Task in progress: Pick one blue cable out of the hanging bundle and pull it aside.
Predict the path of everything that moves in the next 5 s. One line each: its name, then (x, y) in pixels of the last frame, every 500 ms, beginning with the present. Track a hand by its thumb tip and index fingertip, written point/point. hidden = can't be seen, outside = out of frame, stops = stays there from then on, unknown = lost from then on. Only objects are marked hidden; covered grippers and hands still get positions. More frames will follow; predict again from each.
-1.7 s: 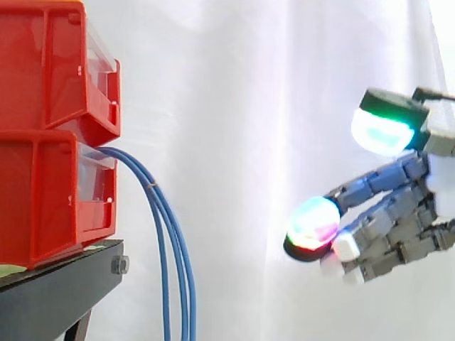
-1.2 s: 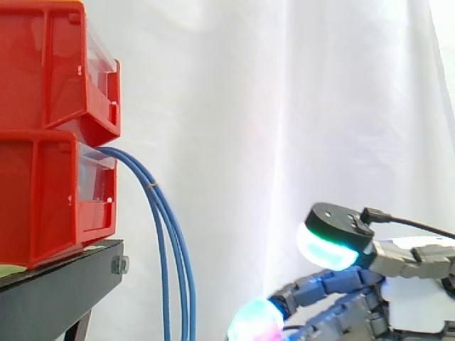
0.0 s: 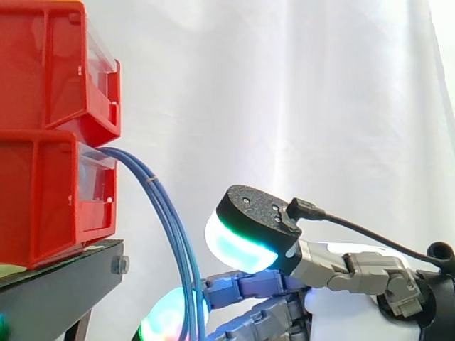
single blue cable: (172, 229) (187, 222) (201, 215) (194, 212) (182, 223) (173, 226) (155, 228) (153, 229) (177, 228) (195, 222) (210, 218)
tied bundle of blue cables: (177, 226) (182, 225) (186, 224) (182, 225) (176, 227) (169, 227) (153, 228) (154, 228) (176, 226) (194, 221) (210, 218)
five-fingered robot hand with glowing fingertips: (230, 247)/(173, 313) (226, 222)/(171, 280) (221, 198)/(170, 248) (209, 191)/(164, 234) (219, 241)/(176, 283) (221, 231)/(174, 279) (211, 207)/(137, 263) (207, 224)/(117, 285) (210, 226)/(122, 291) (217, 193)/(138, 265) (225, 180)/(160, 254)

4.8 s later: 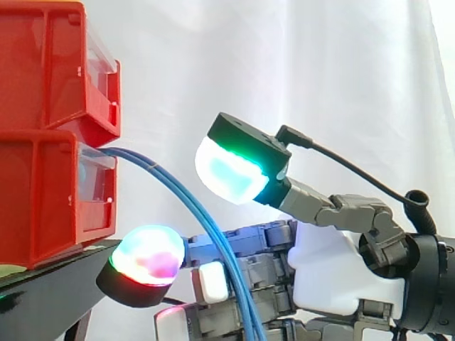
single blue cable: (206, 218) (230, 211) (250, 187) (247, 172) (248, 170) (255, 169) (259, 168) (261, 170) (258, 171) (266, 187) (276, 194)
tied bundle of blue cables: (205, 218) (229, 210) (251, 186) (251, 171) (252, 169) (224, 188) (171, 220) (170, 225) (180, 225) (177, 226) (174, 226)
five-fingered robot hand with glowing fingertips: (222, 174)/(148, 249) (232, 160)/(179, 230) (241, 138)/(201, 184) (251, 133)/(204, 163) (248, 129)/(206, 162) (250, 138)/(216, 164) (261, 157)/(227, 167) (257, 149)/(228, 171) (253, 145)/(229, 173) (281, 176)/(257, 200) (305, 192)/(284, 217)

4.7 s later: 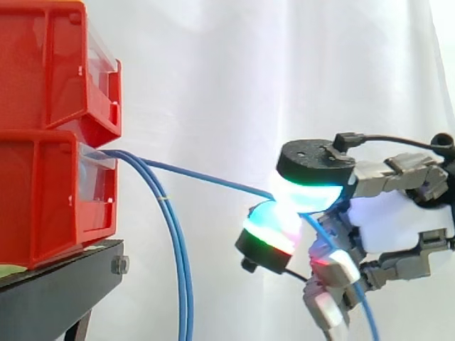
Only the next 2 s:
single blue cable: (272, 197) (279, 192) (284, 189) stops
five-fingered robot hand with glowing fingertips: (299, 195)/(276, 219) (309, 190)/(290, 215) (314, 187)/(299, 213) stops

